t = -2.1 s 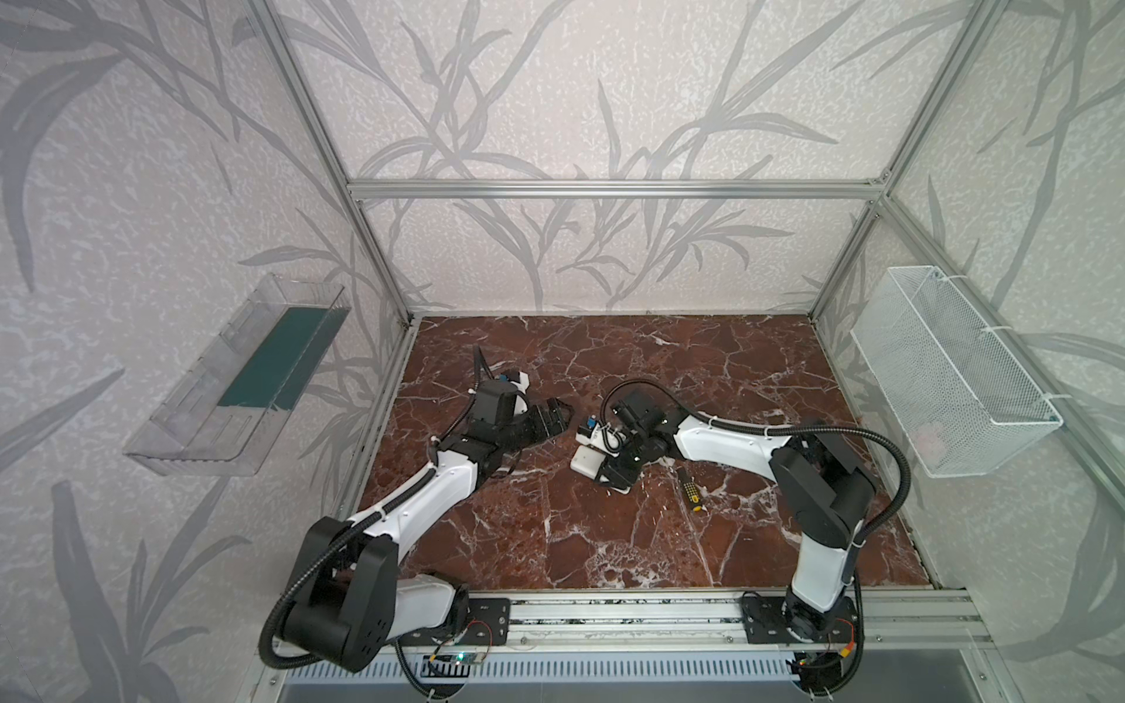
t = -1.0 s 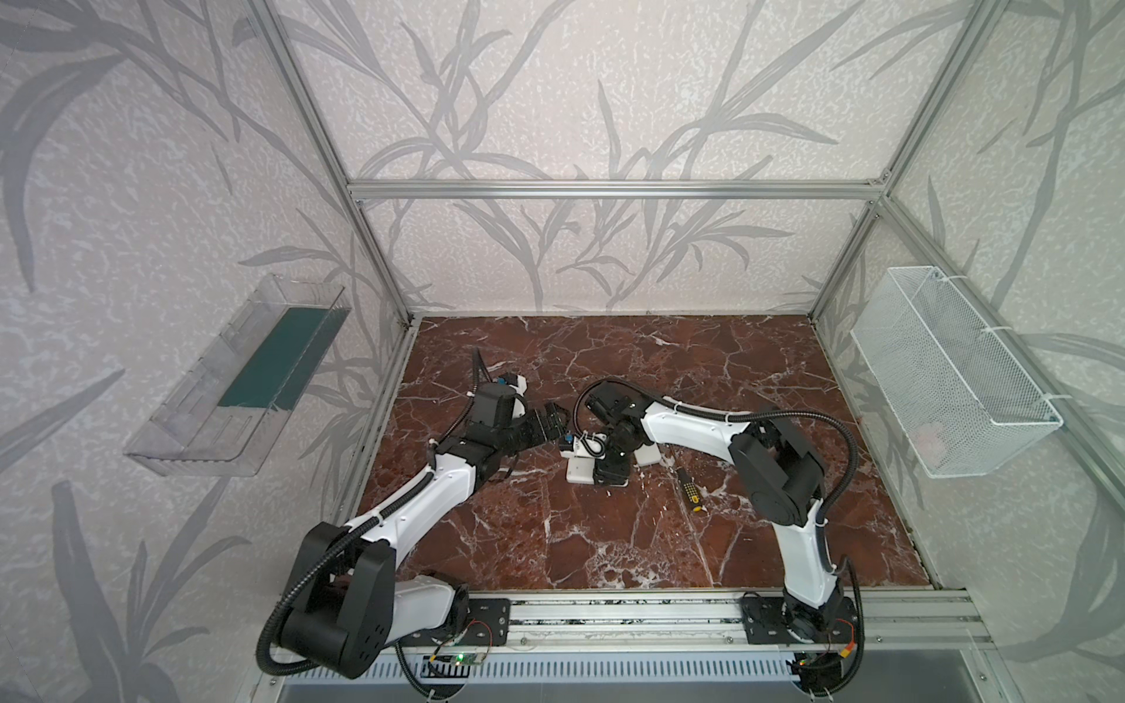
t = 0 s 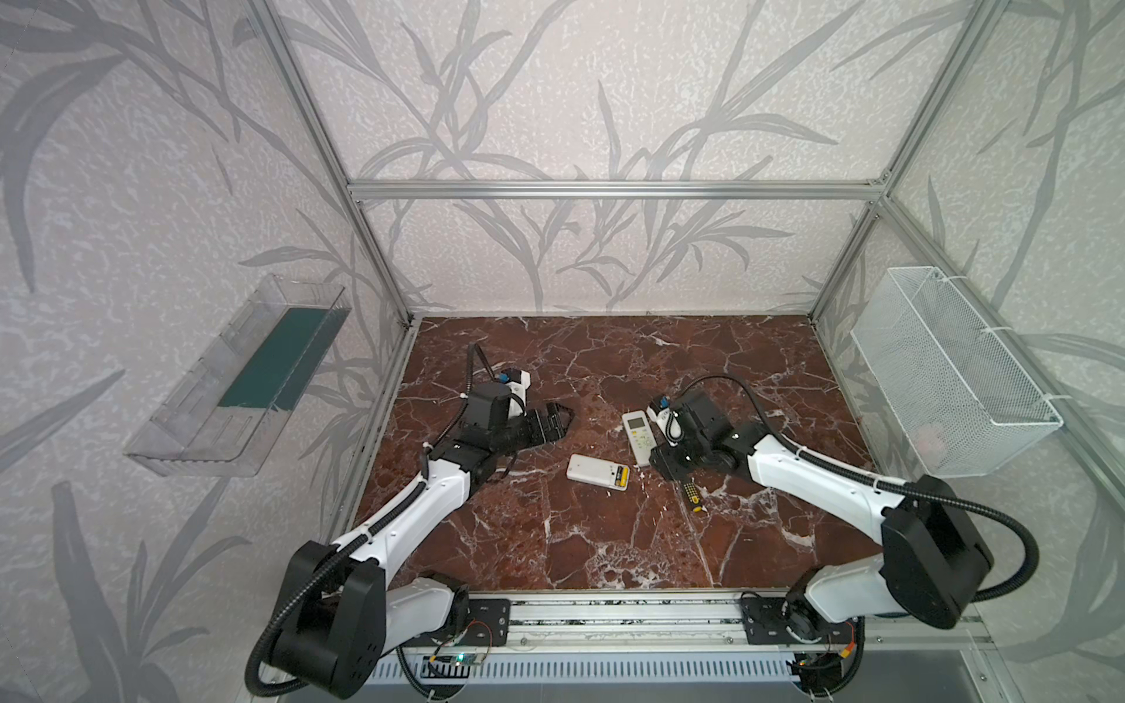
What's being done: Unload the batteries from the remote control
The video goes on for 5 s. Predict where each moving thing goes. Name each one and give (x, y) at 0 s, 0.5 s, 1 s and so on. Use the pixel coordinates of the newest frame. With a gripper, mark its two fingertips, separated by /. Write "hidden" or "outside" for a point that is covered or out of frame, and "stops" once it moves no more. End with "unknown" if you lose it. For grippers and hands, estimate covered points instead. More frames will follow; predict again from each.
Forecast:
black and yellow screwdriver: (689, 489) (689, 489) (689, 489) (687, 486) (686, 485) (678, 480) (666, 471) (654, 462) (645, 449) (640, 442) (640, 426)
robot's left gripper: (542, 421)/(574, 414) (548, 420)/(579, 414) (549, 420)/(580, 414) (550, 420)/(580, 414) (550, 420)/(580, 414) (559, 417)/(589, 410) (584, 408)/(610, 401) (603, 403)/(621, 395) (616, 393)/(618, 392) (618, 389)/(619, 389) (616, 376)/(616, 375)
robot's right gripper: (653, 463)/(673, 452) (687, 489)/(706, 486) (684, 493)/(701, 492) (689, 492)/(706, 492) (685, 492)/(693, 492) (684, 478)/(693, 475) (664, 469)/(672, 463) (649, 466)/(657, 459) (644, 458)/(652, 451) (642, 458)/(649, 452) (642, 454)/(659, 440)

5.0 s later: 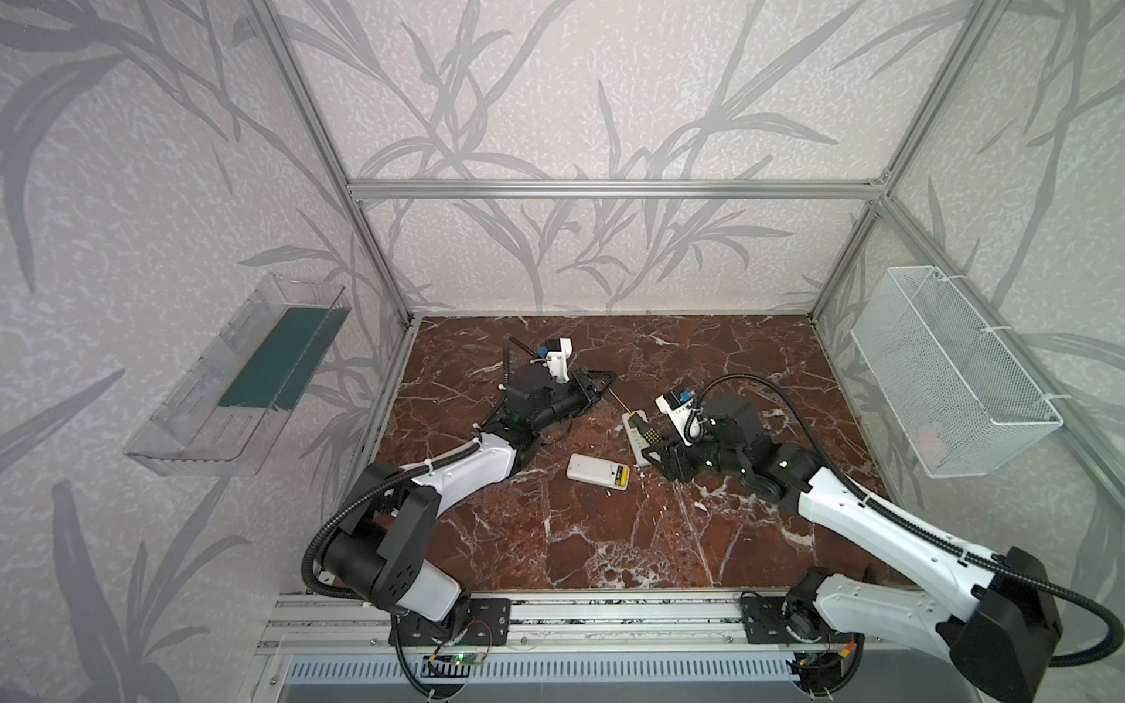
black and yellow screwdriver: (640, 425) (638, 422) (642, 415) (646, 416) (649, 420) (657, 430) (664, 441) (664, 464) (660, 494) (649, 502) (656, 495)
robot's left gripper: (616, 375)/(616, 375) (613, 378)/(613, 378) (612, 366)/(612, 366) (611, 367)/(611, 367) (609, 368)/(610, 368) (575, 382)/(588, 359) (543, 378)/(579, 374) (546, 402)/(574, 434) (562, 433)/(573, 474) (566, 437)/(574, 479) (571, 446)/(578, 486)
robot's right gripper: (642, 454)/(659, 440) (646, 443)/(661, 427) (642, 436)/(656, 421) (645, 430)/(656, 419) (645, 429)/(652, 421) (662, 443)/(669, 434) (664, 455)/(671, 446) (670, 477)/(678, 470) (664, 507)/(672, 500) (661, 516)/(668, 508) (669, 507)/(677, 500)

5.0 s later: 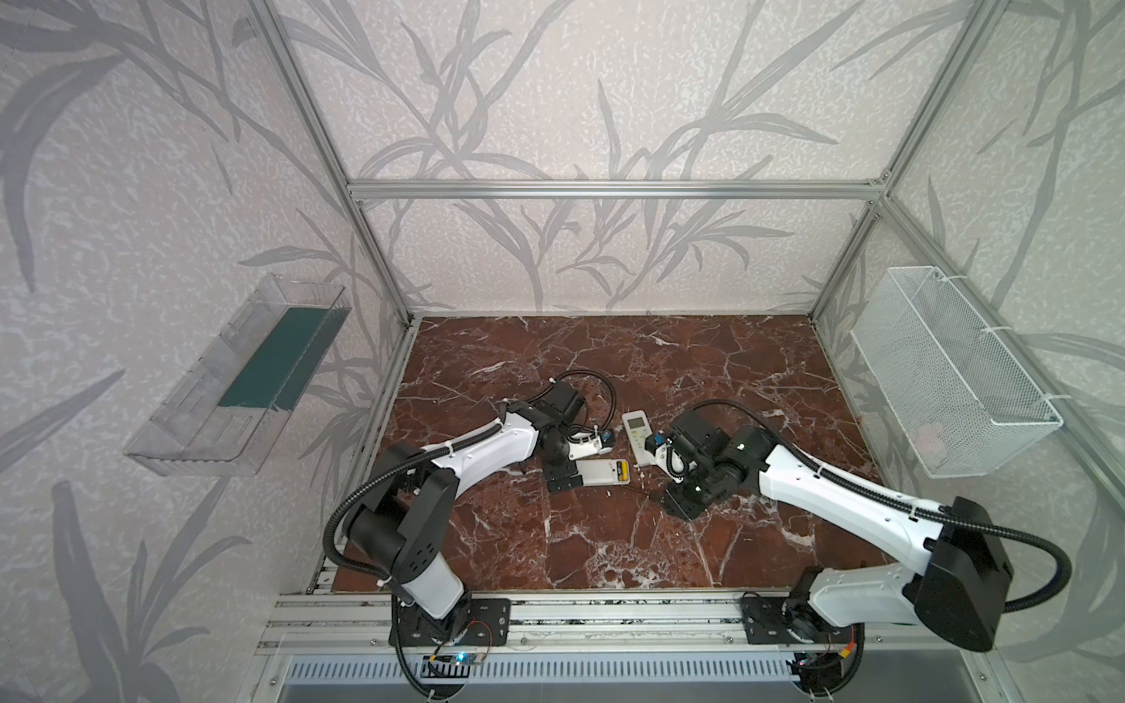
robot's left gripper: (570, 446)/(577, 486) (581, 450)/(589, 490) (585, 461)/(600, 494) (580, 469)/(599, 496) (582, 462)/(606, 486) (583, 467)/(605, 487) stops
robot's right gripper: (668, 508)/(676, 502) (673, 497)/(681, 490) (672, 495)/(680, 487) (670, 493)/(677, 485) (672, 494)/(678, 485) (672, 497)/(678, 488) (675, 494)/(681, 485) (671, 486)/(677, 476) stops

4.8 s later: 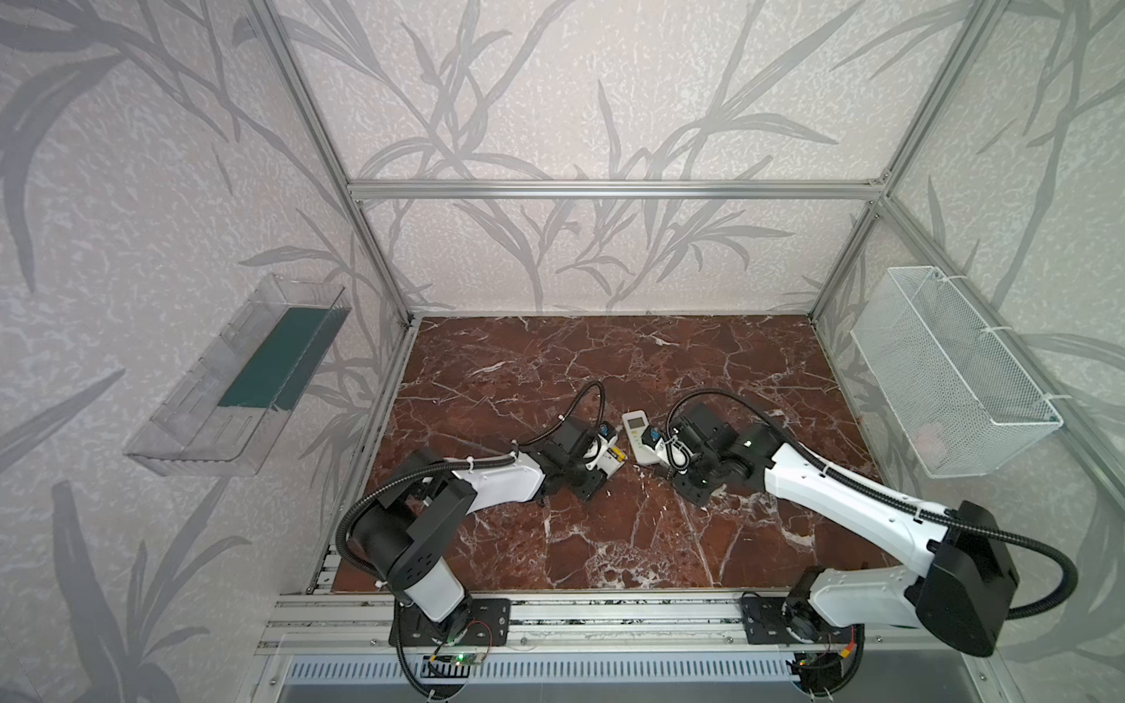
robot's right gripper: (673, 485)/(679, 475) (673, 485)/(679, 475) (673, 485)/(678, 475) (673, 490)/(678, 480) (672, 483)/(678, 473) (673, 487)/(678, 477) (672, 486)/(678, 477) (670, 493)/(676, 484) (668, 500)/(675, 492) (668, 512)/(676, 504) (667, 515)/(675, 508)

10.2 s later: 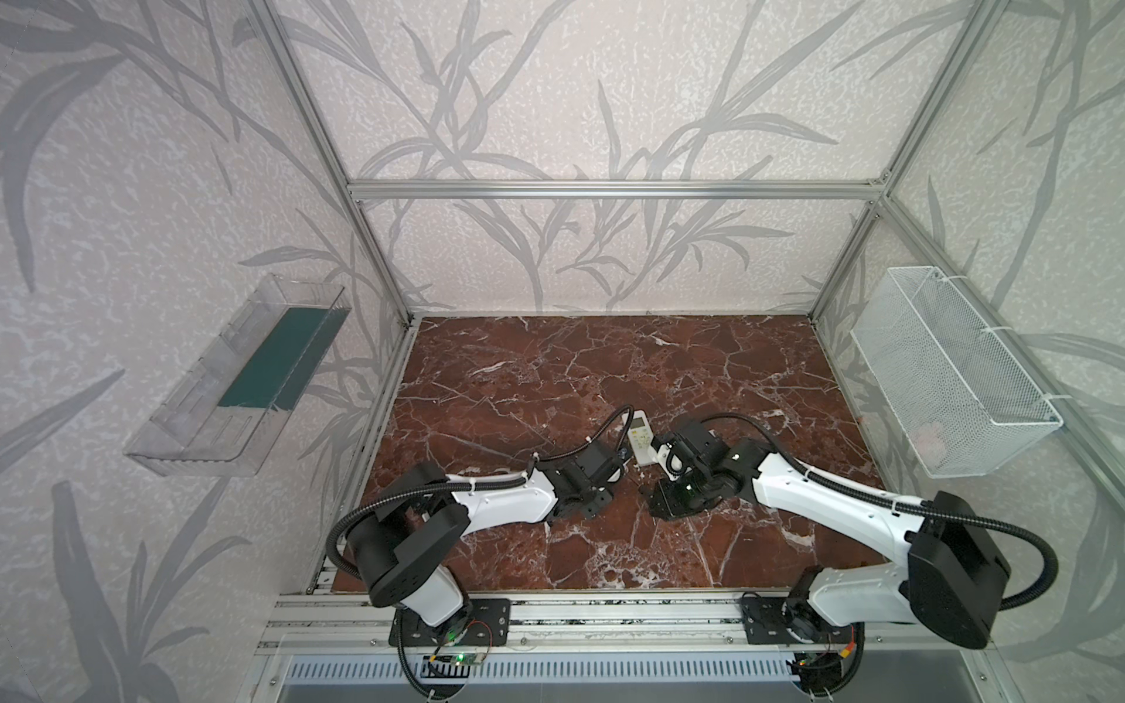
robot's left gripper: (591, 477)/(605, 494) (592, 477)/(606, 493) (595, 480)/(611, 495) (595, 481)/(611, 495) (596, 481)/(612, 495) (602, 481)/(617, 496) (603, 482)/(620, 498) (592, 450)/(627, 474) (559, 402)/(598, 408) stops
robot's right gripper: (652, 510)/(661, 508) (656, 513)/(666, 510) (655, 517)/(664, 515) (647, 518)/(657, 515) (645, 518)/(656, 516) (647, 516)/(657, 514) (653, 506)/(663, 504) (663, 471)/(673, 469) (675, 464)/(685, 464) (678, 470)/(688, 470) (677, 467)/(696, 465)

